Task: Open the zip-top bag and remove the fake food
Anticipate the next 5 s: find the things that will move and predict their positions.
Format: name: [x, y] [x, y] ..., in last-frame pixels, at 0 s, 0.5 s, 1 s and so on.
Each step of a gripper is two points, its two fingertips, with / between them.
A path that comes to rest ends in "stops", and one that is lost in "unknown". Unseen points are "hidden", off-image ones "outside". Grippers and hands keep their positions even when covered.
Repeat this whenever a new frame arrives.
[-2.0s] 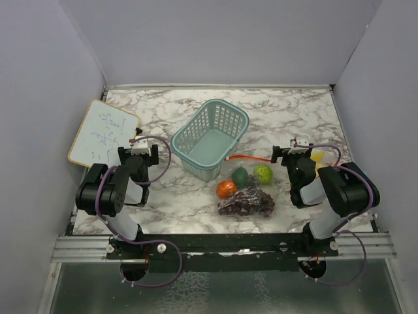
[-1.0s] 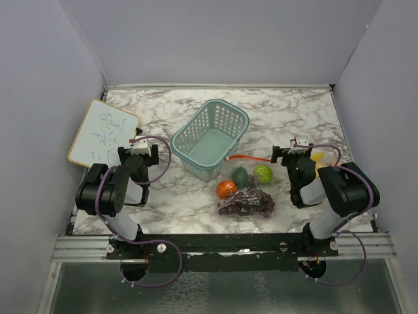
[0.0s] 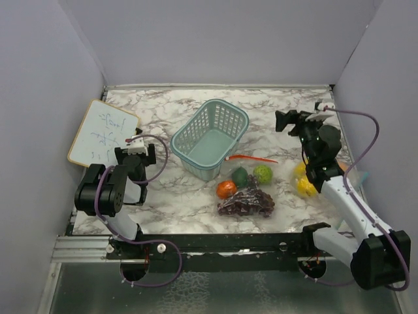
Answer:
teal plastic basket: [210, 139] [210, 139] [210, 139] [210, 139] [209, 138] [208, 132] [252, 102] [270, 94] stops
robot's left gripper: [126, 149]/[148, 147] [128, 135]/[150, 129] [140, 152]/[160, 143] [142, 165]/[160, 157] [143, 167]/[161, 159] [143, 167]/[161, 159] [146, 167]/[163, 160] [149, 167]/[166, 161] [155, 167]/[173, 162] [195, 144]/[210, 148] [216, 155]/[224, 160]
robot's right gripper: [277, 111]/[301, 111] [248, 109]/[265, 109] [230, 107]/[246, 100] [226, 106]/[235, 100] [231, 110]/[235, 107] [236, 108]/[239, 106] [283, 91]/[287, 91] [300, 87]/[304, 87] [294, 87]/[310, 88] [293, 96]/[310, 97] [283, 122]/[298, 122]

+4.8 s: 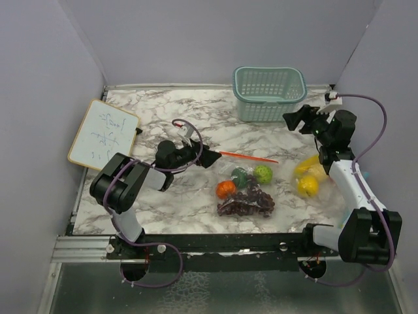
clear zip-top bag with orange zipper: [246, 185] [246, 185] [246, 185] [250, 184] [251, 185] [250, 186] [250, 187] [250, 187] [238, 175] [224, 161] [209, 143]
light green bumpy fruit: [263, 174] [263, 174] [263, 174] [269, 174] [267, 173] [265, 173] [265, 173] [265, 174] [256, 168] [244, 161] [225, 151]
orange toy fruit: [226, 190] [226, 190] [226, 190] [230, 191] [230, 192] [229, 194] [229, 195] [230, 197] [216, 183] [202, 166] [189, 145]
dark green avocado: [240, 177] [240, 177] [240, 177] [247, 182] [247, 184] [245, 185] [246, 186] [246, 188] [234, 177] [221, 165] [206, 148]
purple grape bunch: [247, 203] [247, 203] [247, 203] [248, 203] [247, 203] [247, 204] [247, 204] [248, 205] [233, 192] [219, 178] [209, 162]
robot's left gripper: [210, 147]/[221, 154] [219, 159]/[223, 162] [223, 158]/[223, 159] [234, 156]/[234, 157] [238, 168]/[238, 169] [238, 169]/[238, 170] [238, 170]/[238, 170] [237, 169]/[237, 169] [230, 160]/[230, 160] [208, 133]/[208, 133] [183, 113]/[183, 113]
robot's right gripper: [285, 114]/[300, 114] [283, 123]/[297, 122] [277, 128]/[288, 125] [242, 144]/[246, 136] [239, 157]/[238, 145] [240, 163]/[236, 154] [236, 164]/[233, 159] [234, 162]/[234, 160] [233, 159]/[233, 157] [233, 146]/[234, 145] [242, 140]/[243, 139]

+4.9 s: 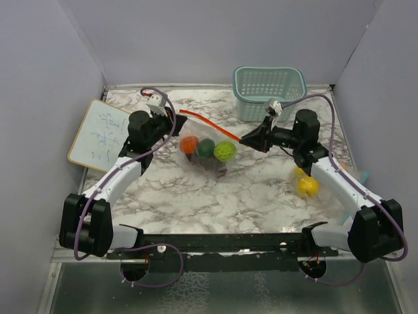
clear zip-top bag with orange zipper: [208, 143] [213, 145] [218, 148] [221, 149] [221, 149] [219, 149] [219, 148] [222, 144] [230, 134] [227, 131] [206, 151]
light green bumpy fruit: [225, 151] [229, 152] [233, 153] [236, 154] [235, 154] [234, 154] [236, 151] [237, 150] [241, 147] [237, 144] [217, 163]
orange toy fruit: [189, 145] [191, 146] [194, 148] [195, 148] [195, 148] [194, 149] [194, 152] [198, 147] [211, 133] [210, 127] [184, 149]
dark green avocado: [206, 148] [209, 147] [211, 146] [213, 146] [213, 147] [212, 147] [212, 147] [215, 145] [225, 138] [222, 136] [199, 155]
purple grape bunch: [209, 162] [211, 162] [212, 161] [213, 161] [213, 161] [212, 161] [211, 161] [214, 160] [225, 151] [223, 148] [193, 173]
robot's left gripper: [185, 116]/[185, 116] [190, 114]/[191, 114] [206, 132]/[206, 132] [206, 131]/[206, 131] [206, 131]/[206, 131] [206, 132]/[206, 132] [206, 132]/[206, 132] [206, 132]/[206, 132] [187, 106]/[206, 111] [161, 116]/[181, 112] [159, 132]/[175, 126]
robot's right gripper: [241, 140]/[241, 139] [242, 144]/[243, 143] [240, 137]/[244, 131] [238, 135]/[239, 133] [237, 141]/[237, 140] [235, 148]/[237, 145] [233, 137]/[238, 130] [234, 136]/[235, 135] [236, 118]/[236, 118] [228, 121]/[229, 121] [216, 131]/[216, 131]

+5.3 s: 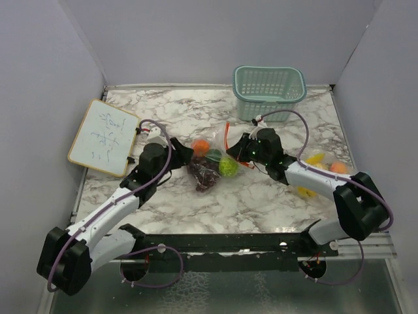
clear zip-top bag with orange zipper: [217, 158] [219, 157] [215, 157] [212, 157] [211, 159] [210, 160] [209, 162] [213, 161] [214, 162] [217, 161] [217, 160]
light green bumpy fruit: [228, 167] [227, 173] [224, 173] [221, 173] [220, 174] [219, 176] [217, 178] [217, 177] [219, 179] [220, 177] [220, 176]
orange toy fruit: [201, 147] [203, 148] [203, 147] [203, 145] [204, 146] [203, 146] [203, 147] [214, 146] stops
purple grape bunch: [203, 173] [202, 172] [199, 168] [195, 164] [195, 164] [194, 164] [193, 165] [196, 170] [198, 170] [200, 160] [201, 160]
robot's left gripper: [183, 152]/[193, 150] [203, 181]/[212, 181] [192, 173]/[202, 172] [192, 173]/[201, 172] [193, 174]/[196, 174] [192, 175]/[195, 175] [188, 173]/[198, 173] [209, 160]/[220, 161] [216, 154]/[227, 156] [231, 160]/[244, 166] [224, 159]/[232, 161]
robot's right gripper: [227, 151]/[227, 151] [234, 156]/[237, 156] [244, 154]/[252, 155] [241, 160]/[249, 160] [238, 154]/[246, 154] [232, 154]/[240, 154] [230, 155]/[231, 155] [231, 149]/[232, 149] [231, 152]/[232, 151] [235, 151]/[235, 151] [237, 151]/[237, 151]

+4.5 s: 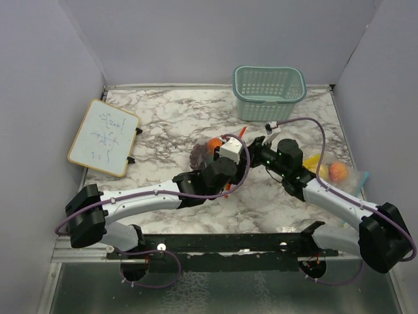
clear zip-top bag with orange zipper: [217, 161] [217, 160] [217, 158] [186, 152] [167, 151] [195, 167] [199, 167] [199, 166] [199, 164] [197, 166] [195, 166]
light green bumpy fruit: [220, 177] [220, 176] [221, 174] hidden hidden [198, 180] [202, 182] [202, 181] [204, 180] [202, 182] [198, 182]
orange toy fruit: [215, 146] [215, 146] [215, 145] hidden hidden [187, 154] [191, 153] [191, 153] [192, 151] [193, 153] [189, 154]
purple grape bunch: [201, 160] [201, 160] [201, 160] hidden hidden [176, 174] [178, 170] [179, 167] [180, 165] [180, 165] [176, 165]
robot's left gripper: [231, 160]/[244, 166] [224, 159]/[232, 161] [222, 154]/[222, 154] [182, 139]/[182, 139] [172, 133]/[172, 133] [200, 148]/[200, 148] [207, 150]/[207, 150] [215, 150]/[215, 150] [217, 148]/[217, 148] [214, 151]/[214, 151] [213, 153]/[213, 153]
robot's right gripper: [234, 151]/[235, 151] [237, 151]/[237, 151] [236, 152]/[237, 151] [185, 145]/[186, 145] [175, 144]/[175, 144] [224, 162]/[224, 161] [227, 161]/[231, 159] [215, 164]/[215, 163] [204, 171]/[210, 168] [202, 177]/[210, 171] [201, 183]/[206, 176]

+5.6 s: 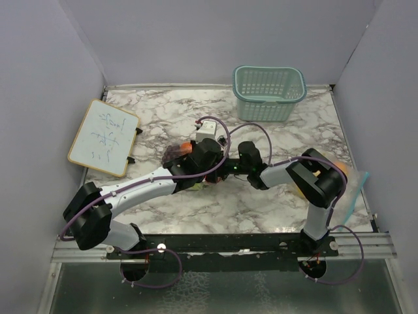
light green bumpy fruit: [197, 182] [198, 180] [198, 180] [195, 181] [192, 184] [200, 179] [218, 157] [251, 115] [247, 121] [247, 126] [248, 130]
robot's left gripper: [210, 150]/[210, 150] [211, 151]/[211, 151] [209, 151]/[209, 151] [201, 153]/[201, 154] [203, 155]/[203, 155] [205, 152]/[206, 153] [203, 151]/[203, 151] [206, 153]/[206, 153] stops
robot's right gripper: [197, 179]/[203, 175] [205, 170]/[212, 168] [199, 172]/[210, 166] [191, 178]/[202, 172] [190, 184]/[195, 179] [194, 179]/[199, 174] [214, 166]/[223, 162] [254, 123]/[263, 123] [261, 83]/[268, 83] [248, 103]/[264, 99] [246, 125]/[266, 122]

